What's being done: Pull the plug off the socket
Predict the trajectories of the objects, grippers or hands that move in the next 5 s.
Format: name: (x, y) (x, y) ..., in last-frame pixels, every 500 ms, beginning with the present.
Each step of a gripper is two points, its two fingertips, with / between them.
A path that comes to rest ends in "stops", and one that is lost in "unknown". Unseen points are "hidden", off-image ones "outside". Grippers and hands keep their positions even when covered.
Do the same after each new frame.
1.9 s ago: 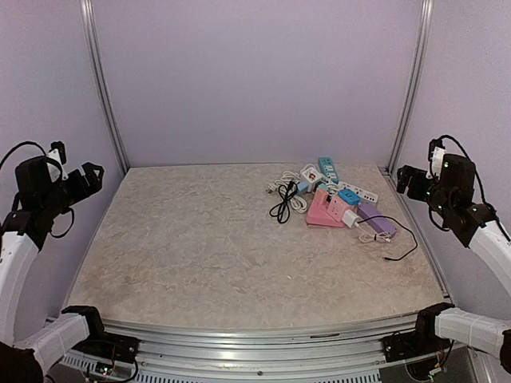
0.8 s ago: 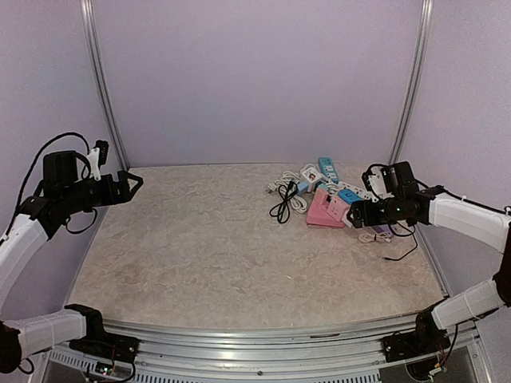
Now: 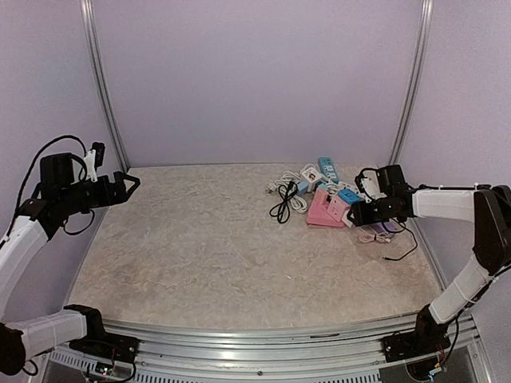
pink triangular power strip: (323, 213) (323, 213) (321, 213) (314, 218) (293, 230) (265, 244) (238, 254) (232, 257) stops
pink cube socket: (338, 208) (338, 208) (335, 208) (330, 213) (309, 224) (281, 238) (256, 248) (248, 251) stops
blue square adapter: (349, 196) (349, 196) (347, 197) (342, 202) (321, 212) (295, 225) (269, 235) (262, 237) stops
white charger: (350, 219) (350, 219) (347, 219) (341, 224) (320, 235) (294, 249) (269, 260) (262, 263) stops
small pink plug: (321, 196) (321, 196) (320, 195) (314, 200) (293, 210) (266, 223) (240, 234) (232, 236) stops
bundled pale pink cable: (374, 237) (374, 238) (368, 242) (363, 246) (346, 258) (323, 272) (301, 283) (295, 285) stops
robot's left gripper: (116, 186)/(138, 181) (113, 187)/(134, 180) (111, 186)/(133, 180) (131, 192)/(151, 185) (165, 209)/(183, 200) (185, 216)/(202, 205) (197, 234)/(211, 225) (209, 248)/(219, 240) (214, 247)/(223, 239) (217, 250)/(226, 243) (219, 250)/(226, 244)
robot's right gripper: (348, 217)/(362, 214) (346, 218)/(356, 216) (344, 218)/(351, 217) (344, 221)/(351, 220) (327, 231)/(334, 229) (291, 248)/(298, 246) (262, 262)/(269, 259) (259, 262)/(267, 259) stops

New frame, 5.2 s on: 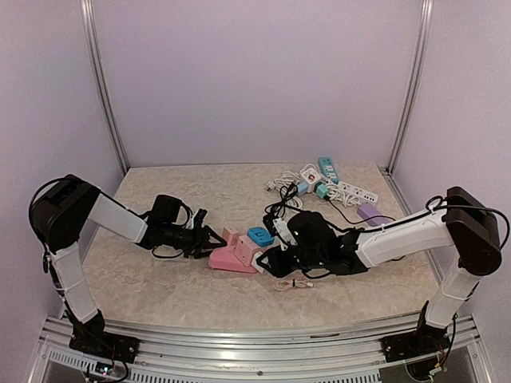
pink triangular power strip: (230, 257) (231, 256) (235, 251) (237, 248) (239, 249) (238, 249) (234, 245) (232, 243) stops
pink cube socket: (246, 251) (247, 250) (254, 251) (258, 255) (260, 260) (260, 261) (257, 259) (255, 259) (253, 263) stops
blue square adapter: (259, 236) (262, 236) (270, 239) (276, 247) (280, 253) (281, 255) (278, 254) (276, 255) (274, 259) stops
white charger: (259, 262) (261, 262) (266, 267) (269, 272) (270, 277) (269, 279) (265, 278) (261, 278) (259, 281) stops
small pink plug: (230, 236) (232, 235) (237, 228) (242, 226) (245, 229) (246, 229) (245, 226) (245, 225) (246, 229) stops
bundled pale pink cable: (293, 284) (293, 286) (295, 292) (295, 296) (295, 300) (294, 303) (288, 305) (280, 308) (273, 311) stops
robot's left gripper: (220, 250)/(226, 244) (220, 249)/(226, 243) (223, 238)/(227, 232) (228, 234)/(233, 230) (231, 234)/(236, 232) (229, 236)/(235, 234) (228, 231)/(234, 229) stops
robot's right gripper: (257, 262)/(265, 259) (255, 262)/(266, 258) (258, 257)/(279, 248) (263, 234)/(288, 223) (246, 231)/(269, 221) (244, 237)/(263, 230) (240, 232)/(255, 227) (237, 233)/(256, 228) (240, 233)/(255, 229) (241, 231)/(249, 229) (241, 232)/(249, 229)

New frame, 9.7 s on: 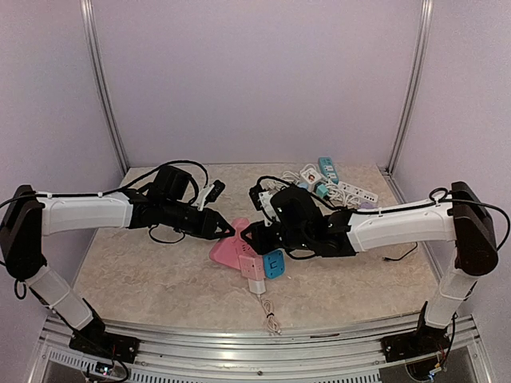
pink cube socket: (252, 266) (252, 267) (252, 267) (252, 266) (251, 266) (251, 266) (250, 265) (249, 265) (245, 260) stops
blue square adapter: (273, 264) (273, 265) (273, 264) (273, 263) (273, 263) (272, 263) (271, 263) (271, 262) (266, 257) stops
white charger: (257, 286) (256, 286) (257, 286) (257, 285) (256, 285) (255, 285) (255, 284) (254, 283) (250, 280) stops
small pink plug: (248, 233) (248, 233) (248, 233) (248, 233) (248, 233) (248, 233) (248, 233) (249, 234) (278, 217) (297, 223) (301, 246)
bundled pale pink cable: (270, 315) (271, 315) (270, 315) (269, 315) (268, 315) (268, 315) (267, 315) (265, 314) (261, 310) stops
robot's left gripper: (227, 232)/(233, 232) (227, 232)/(233, 233) (227, 232)/(233, 232) (227, 231)/(233, 232) (227, 232)/(233, 232) (226, 232)/(232, 232) (224, 231)/(231, 231) (224, 231)/(230, 231) (219, 227)/(225, 227) stops
robot's right gripper: (242, 236)/(250, 233) (242, 236)/(250, 234) (241, 236)/(250, 233) (242, 234)/(251, 231) (241, 236)/(249, 233) (241, 235)/(249, 233) (241, 234)/(249, 232) (242, 233)/(251, 230) (263, 212)/(271, 209) (300, 235)/(308, 234) (295, 247)/(302, 247)

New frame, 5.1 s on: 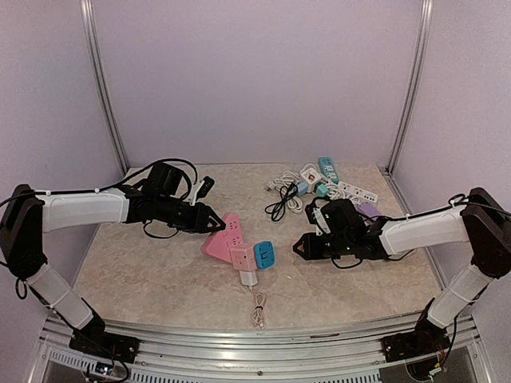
pink triangular power strip: (224, 241) (224, 240) (224, 240) (226, 237) (229, 233) (233, 232) (232, 235) (230, 238) (228, 242) (226, 246) (226, 246)
pink cube socket: (244, 258) (243, 257) (243, 256) (246, 254) (250, 254) (254, 257) (253, 262) (249, 266) (246, 270) (242, 274) (242, 275)
blue square adapter: (264, 255) (264, 254) (264, 253) (266, 253) (270, 255) (273, 260) (271, 266) (264, 272) (259, 277) (255, 282) (255, 282)
white charger: (248, 278) (248, 277) (248, 276) (251, 276) (256, 278) (261, 282) (259, 288) (253, 293) (250, 297) (247, 301) (247, 302)
small pink plug: (302, 250) (301, 257) stops
bundled pale pink cable: (259, 308) (258, 307) (257, 307) (262, 306) (269, 309) (270, 315) (267, 321) (260, 327) (257, 331) (255, 335) (254, 335)
robot's left gripper: (217, 226)/(224, 226) (217, 226)/(223, 226) (217, 225)/(223, 225) (219, 221)/(224, 222) (224, 217)/(228, 219) (227, 215)/(229, 218) (228, 217)/(229, 221) (230, 215)/(231, 221) (234, 216)/(237, 222) (236, 220)/(238, 225) (240, 224)/(240, 227)
robot's right gripper: (295, 248)/(302, 248) (296, 251)/(305, 251) (295, 249)/(317, 249) (295, 225)/(317, 221) (273, 214)/(286, 205) (249, 228)/(255, 219) (248, 233)/(250, 229) (247, 236)/(249, 231) (245, 240)/(246, 235) (243, 244)/(245, 240) (243, 246)/(244, 241)

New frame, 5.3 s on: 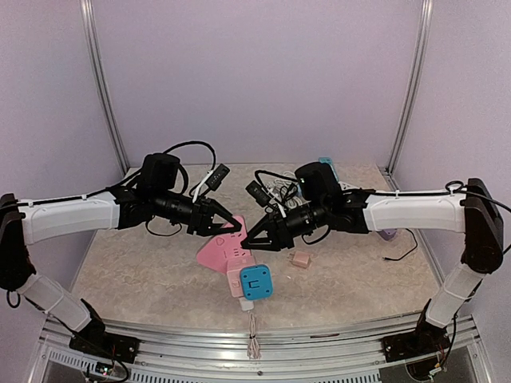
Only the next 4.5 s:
pink triangular power strip: (225, 247) (217, 237) (210, 232) (207, 232) (204, 231) stops
pink cube socket: (242, 276) (236, 260) (229, 251) (227, 250) (223, 248) (222, 246) stops
blue square adapter: (255, 282) (252, 263) (249, 250) (247, 248) (243, 246) (241, 245) stops
white charger: (247, 303) (244, 286) (239, 275) (237, 273) (234, 271) (231, 268) stops
bundled pale pink cable: (253, 336) (254, 321) (252, 308) (251, 306) (249, 304) (248, 300) stops
robot's left gripper: (240, 225)/(240, 228) (227, 212)/(229, 214) (216, 210)/(220, 210) (213, 208)/(218, 208) (209, 209)/(214, 208) (204, 208)/(210, 207) stops
robot's right gripper: (243, 246)/(244, 241) (258, 224)/(266, 212) (255, 236)/(264, 227) (248, 250)/(257, 241) (247, 251)/(255, 244) (244, 251)/(250, 245) (245, 245)/(258, 238) (232, 242)/(249, 233) (232, 246)/(245, 240) (232, 245)/(240, 242)

